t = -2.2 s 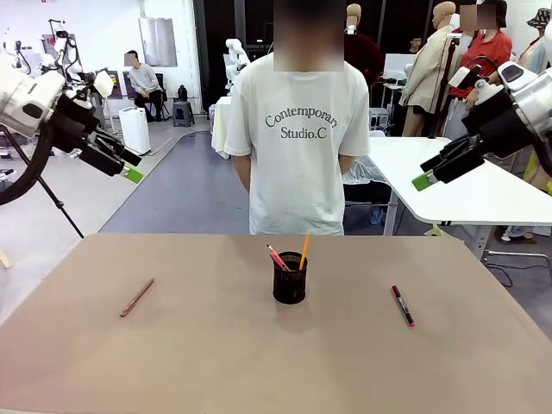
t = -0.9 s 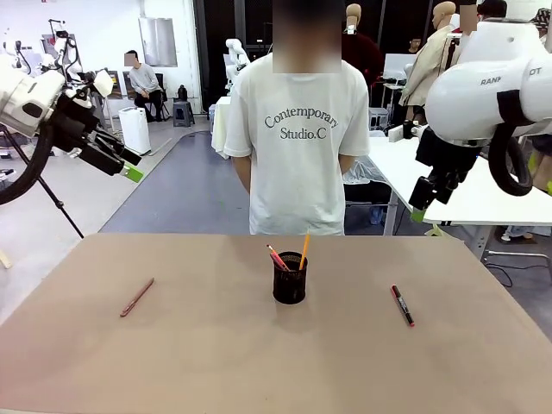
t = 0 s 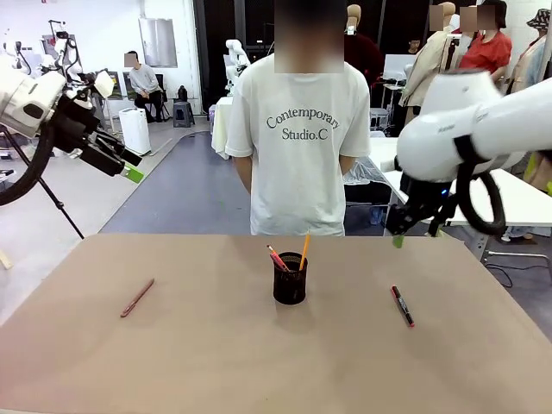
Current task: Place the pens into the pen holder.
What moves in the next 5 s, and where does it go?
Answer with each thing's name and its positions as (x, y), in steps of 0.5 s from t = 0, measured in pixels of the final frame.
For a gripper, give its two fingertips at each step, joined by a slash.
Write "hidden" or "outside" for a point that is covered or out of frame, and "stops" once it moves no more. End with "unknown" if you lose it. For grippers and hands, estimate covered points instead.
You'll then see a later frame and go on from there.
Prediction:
black marker with red cap: (403, 306) (403, 306) (403, 306) (403, 306) (403, 306) (403, 306) (403, 306) (406, 305) (390, 287) (372, 244) (368, 198)
robot's right gripper: (431, 237)/(396, 245) (421, 259)/(385, 265) (426, 268)/(389, 272) (421, 275)/(385, 278) (414, 287)/(379, 289) (415, 292)/(380, 294) (408, 294)/(386, 295) (399, 293)/(393, 294) (381, 284)/(377, 284) (361, 233)/(358, 232) (363, 176)/(360, 175)

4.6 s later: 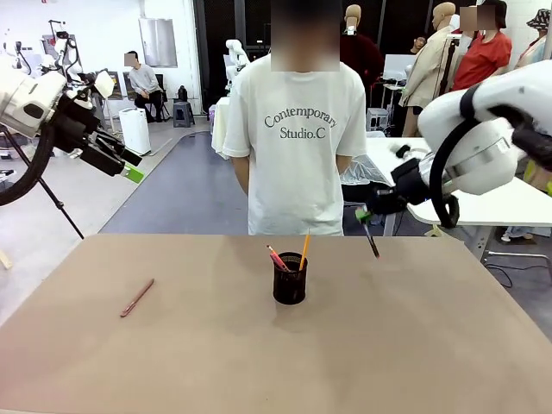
black marker with red cap: (368, 233) (368, 189) (372, 191) (347, 190) (323, 189) (310, 206) (307, 224) (304, 225) (296, 232) (291, 250) (289, 272)
robot's right gripper: (360, 220)/(357, 219) (364, 170)/(362, 170) (367, 172)/(364, 172) (357, 166)/(354, 166) (316, 152)/(315, 154) (303, 190)/(302, 192) (301, 204)/(300, 206) (301, 204)/(299, 205) (290, 215)/(289, 217) (287, 226)/(286, 228) (288, 229)/(284, 236)

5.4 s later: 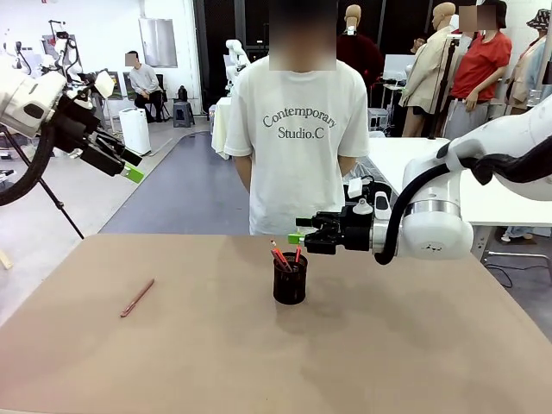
robot's right gripper: (293, 224)/(287, 237) (300, 222)/(295, 238) (312, 215)/(312, 232) (352, 197)/(355, 215) (383, 181)/(384, 197) stops

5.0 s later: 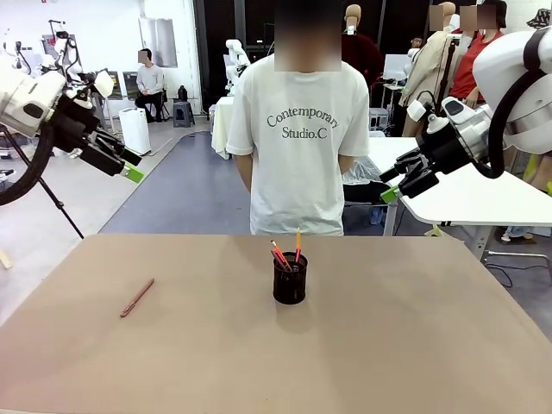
robot's left gripper: (141, 178)/(140, 161) (138, 188)/(136, 173) (123, 222)/(112, 211) (124, 228)/(110, 210) (123, 229)/(110, 211) (124, 252)/(102, 235) (134, 269)/(111, 253) (140, 285)/(117, 269) (153, 294)/(129, 279) stops

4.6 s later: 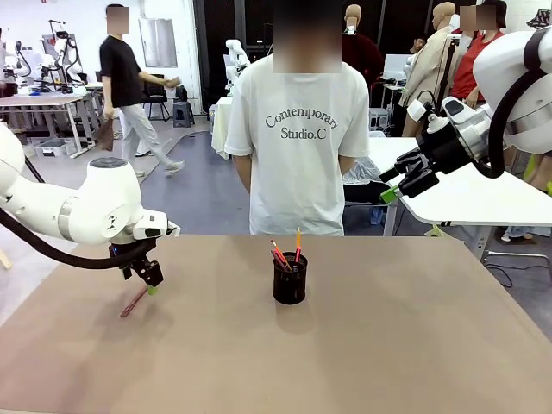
pink pen: (137, 298) (137, 298) (137, 298) (141, 294) (159, 274) (177, 255) (192, 237) (192, 230) (193, 222) (215, 216) (252, 211)
robot's left gripper: (152, 293)/(129, 278) (153, 296)/(130, 282) (155, 295)/(135, 284) (152, 291)/(144, 287) (150, 289)/(148, 287) (179, 269)/(176, 268) (198, 223)/(197, 222) (183, 226)/(184, 223) (183, 226)/(184, 224) (218, 198)/(219, 196) (253, 196)/(255, 193)

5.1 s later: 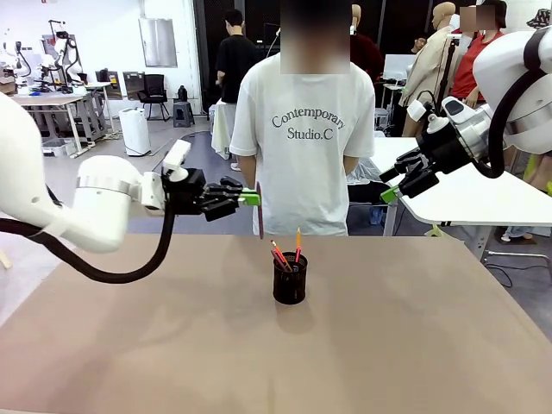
pink pen: (260, 210) (278, 222) (279, 223) (283, 231) (287, 238) (291, 245) (290, 260) (290, 274) (292, 279) stops
robot's left gripper: (260, 200)/(261, 197) (280, 213)/(281, 210) (280, 214)/(281, 211) (294, 226)/(295, 223) (296, 232)/(297, 230) (293, 235)/(294, 232) (292, 239)/(293, 236) (290, 244)/(293, 234) (284, 249)/(291, 228) (281, 252)/(289, 227) (276, 248)/(283, 225)

